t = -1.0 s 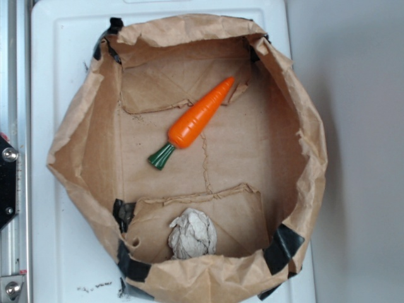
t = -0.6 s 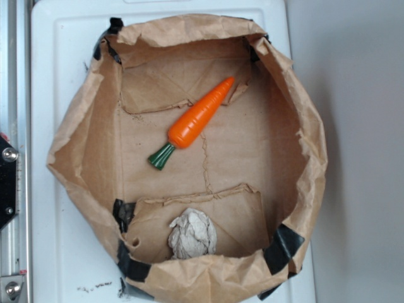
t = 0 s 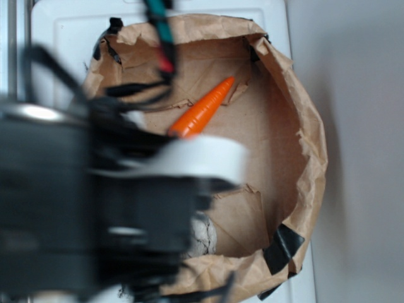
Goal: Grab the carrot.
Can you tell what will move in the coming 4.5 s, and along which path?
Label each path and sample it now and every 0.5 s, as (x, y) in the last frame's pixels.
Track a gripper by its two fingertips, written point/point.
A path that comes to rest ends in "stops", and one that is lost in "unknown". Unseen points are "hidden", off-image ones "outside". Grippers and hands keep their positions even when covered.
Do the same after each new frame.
orange toy carrot: (193, 122) (193, 122) (193, 122) (193, 122) (193, 122) (192, 119) (191, 116) (193, 117) (179, 125) (169, 127)
black robot gripper: (129, 278)/(123, 189) (166, 184)/(147, 105) (183, 172)/(163, 96) (195, 178)/(176, 106) (207, 178)/(187, 117) (206, 161)/(186, 104) (205, 144)/(184, 90) (204, 132)/(191, 102) (191, 145)/(177, 109) (181, 148)/(165, 107)

